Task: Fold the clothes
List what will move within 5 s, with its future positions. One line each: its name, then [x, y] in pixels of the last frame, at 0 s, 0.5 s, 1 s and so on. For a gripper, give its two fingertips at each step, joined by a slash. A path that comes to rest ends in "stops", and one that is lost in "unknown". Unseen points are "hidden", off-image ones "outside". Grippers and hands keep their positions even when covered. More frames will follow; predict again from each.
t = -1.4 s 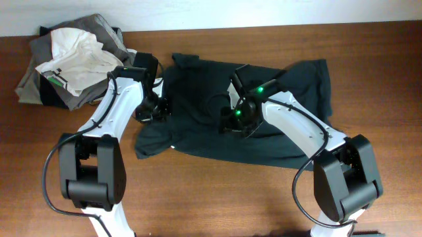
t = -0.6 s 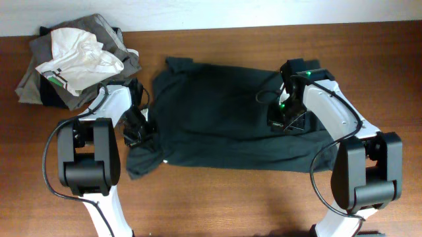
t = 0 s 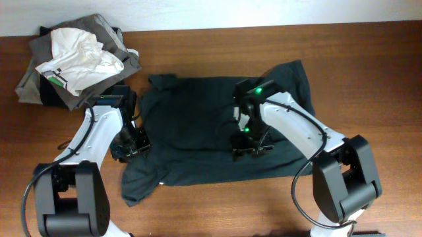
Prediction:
robot's left gripper: [133, 162]/[145, 158] [131, 161]/[147, 155] [131, 161]/[147, 155] [151, 146]/[153, 145] [160, 164]/[161, 164] [143, 169]/[143, 169] [110, 89]/[136, 75] [148, 84]/[168, 73] [155, 80]/[160, 77] [155, 81]/[160, 79] [157, 82]/[157, 82]
robot's right gripper: [237, 160]/[252, 158] [236, 169]/[236, 168] [243, 153]/[243, 153] [268, 144]/[272, 144] [306, 161]/[308, 162] [314, 165]/[314, 165] [336, 48]/[363, 66] [290, 52]/[316, 61] [288, 54]/[312, 61] [277, 65]/[298, 67] [292, 66]/[292, 66]

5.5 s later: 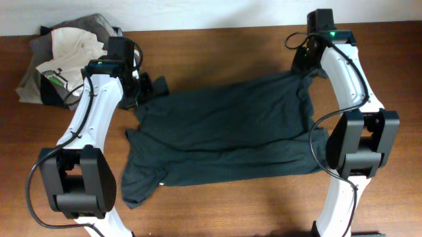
dark green Nike T-shirt: [223, 136] [223, 146] [223, 152] [223, 152] [223, 152] [224, 152] [232, 152] [236, 151] stops
robot's left gripper: [145, 100]/[145, 100] [132, 126]/[132, 126] [135, 149]/[135, 149] [132, 171]/[139, 169] [147, 138]/[151, 137] [168, 158]/[168, 158] [138, 158]/[138, 158] [139, 143]/[139, 143] [138, 171]/[138, 171] [122, 158]/[153, 147] [166, 145]/[168, 144]
robot's right gripper: [306, 72]/[306, 72] [313, 98]/[313, 98] [316, 123]/[317, 123] [315, 133]/[333, 138] [303, 128]/[304, 129] [292, 154]/[292, 154] [311, 153]/[312, 153] [309, 132]/[314, 134] [303, 128]/[307, 129] [334, 120]/[359, 134] [335, 126]/[358, 142]

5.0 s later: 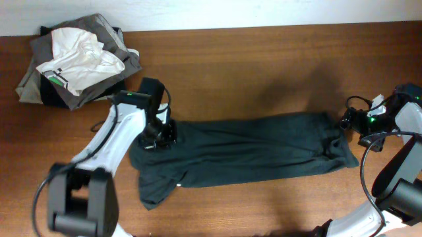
dark green Nike T-shirt: [236, 151] [204, 152] [185, 152] [185, 152] [185, 152] [183, 152] [195, 149] [211, 145] [196, 148] [189, 149] [189, 149]
robot's left gripper: [169, 146]/[169, 146] [158, 158]/[158, 158] [102, 148]/[106, 146] [104, 136]/[121, 129] stops
robot's right gripper: [335, 126]/[358, 142] [334, 128]/[355, 143] [290, 127]/[313, 133] [269, 141]/[292, 144] [287, 133]/[313, 138] [263, 142]/[286, 143] [296, 140]/[296, 140] [290, 121]/[290, 121] [231, 126]/[231, 126] [206, 130]/[228, 128] [219, 154]/[221, 153]

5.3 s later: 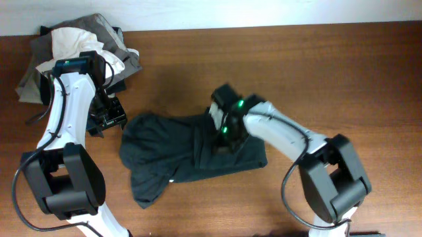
dark green Nike T-shirt: [189, 149] [189, 149] [189, 149] [189, 149] [189, 149] [177, 151] [182, 142] [202, 147] stops
robot's left gripper: [105, 137]/[122, 130] [105, 137]/[122, 130] [99, 138]/[130, 125] [118, 161]/[141, 147] [135, 166]/[156, 152] [129, 160]/[129, 159] [155, 119]/[156, 118] [201, 134]/[205, 134] [204, 139]/[222, 143] [163, 131]/[182, 130] [131, 131]/[150, 125]
robot's right gripper: [212, 149]/[214, 149] [208, 120]/[211, 120] [211, 95]/[238, 91] [299, 68]/[331, 75] [299, 68]/[330, 75] [296, 70]/[328, 78] [232, 123]/[258, 123] [223, 130]/[249, 131] [268, 107]/[292, 117] [223, 115]/[248, 115] [187, 134]/[207, 130]

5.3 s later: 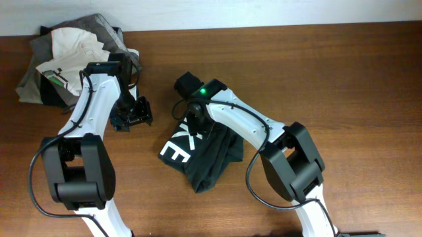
dark green Nike T-shirt: [203, 148] [203, 146] [204, 144] [204, 143] [205, 142] [208, 141] [208, 141] [208, 142] [209, 144] [210, 147] [211, 151]
robot's left gripper: [131, 131]/[150, 125] [131, 131]/[150, 125] [131, 131]/[150, 125] [131, 131]/[150, 126] [131, 132]/[150, 126] [132, 132]/[152, 126] [174, 137]/[198, 140] [195, 164]/[215, 172] [219, 194]/[219, 194] [209, 167]/[228, 179] [175, 117]/[197, 118]
robot's right gripper: [197, 132]/[211, 130] [220, 122]/[220, 122] [251, 132]/[265, 130] [223, 115]/[242, 112] [226, 120]/[228, 119] [252, 124]/[277, 120] [300, 88]/[337, 95] [306, 89]/[341, 97] [305, 86]/[341, 94] [305, 81]/[340, 89] [304, 81]/[339, 88]

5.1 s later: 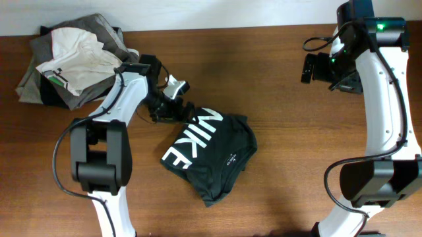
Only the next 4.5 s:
dark green Nike T-shirt: [211, 151] [229, 160] [223, 125] [183, 70] [123, 30] [98, 35] [86, 43] [84, 47] [88, 50] [88, 50]
robot's left gripper: [177, 122]/[198, 123] [202, 149]/[210, 149] [210, 124]/[211, 124] [171, 67]/[171, 67] [112, 12]/[113, 12] [66, 32]/[66, 32] [43, 55]/[48, 52] [46, 27]/[49, 25] [66, 43]/[94, 33] [37, 63]/[81, 49]
robot's right gripper: [304, 81]/[339, 88] [304, 81]/[339, 88] [304, 81]/[340, 88] [304, 82]/[340, 90] [304, 85]/[340, 92] [304, 86]/[340, 93] [304, 87]/[340, 94] [304, 87]/[340, 94] [302, 84]/[336, 92] [306, 108]/[349, 111]

